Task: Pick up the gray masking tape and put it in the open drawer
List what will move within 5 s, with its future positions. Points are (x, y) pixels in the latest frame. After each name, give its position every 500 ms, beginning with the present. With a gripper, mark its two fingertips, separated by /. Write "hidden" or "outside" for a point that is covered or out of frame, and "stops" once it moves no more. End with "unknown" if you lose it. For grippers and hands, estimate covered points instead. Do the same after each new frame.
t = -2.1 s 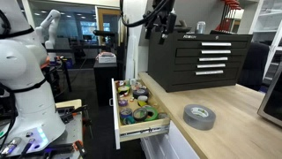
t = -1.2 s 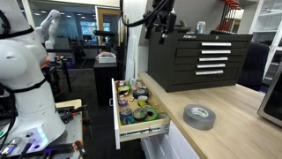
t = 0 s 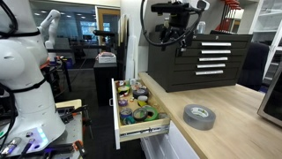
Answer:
gripper: (179, 57)/(164, 52) (191, 67)/(174, 62) (190, 68)/(174, 63) (192, 80)/(175, 76) (193, 88)/(177, 84) (196, 99)/(179, 94) (197, 109)/(180, 103) (197, 114)/(180, 108) (194, 117)/(179, 111) (191, 118)/(183, 115) (190, 117)/(184, 115)

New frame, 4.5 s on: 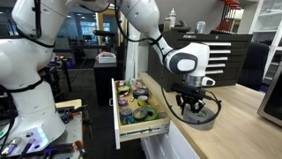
gray tape roll: (199, 117) (198, 112) (197, 107) (194, 103) (176, 99) (154, 98) (138, 96) (131, 94) (129, 94) (132, 97) (138, 99)
gripper: (191, 118)/(184, 115) (190, 117)/(184, 115) (191, 112)/(184, 110) (186, 102)/(179, 101) (169, 100)/(163, 98) (146, 99)/(140, 98) (132, 98)/(126, 97) (125, 96)/(120, 96) (123, 98)/(118, 98) (127, 99)/(122, 100) (132, 103)/(128, 103)

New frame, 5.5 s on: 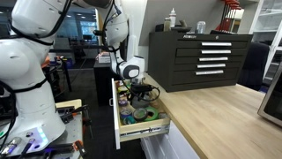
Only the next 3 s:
gray tape roll: (140, 100) (141, 101) (138, 101) (132, 101) stops
gripper: (138, 104)/(131, 105) (145, 101)/(134, 103) (148, 92)/(136, 93) (151, 78)/(138, 79) (157, 68)/(143, 69) (159, 66)/(145, 68) (159, 66)/(145, 68)

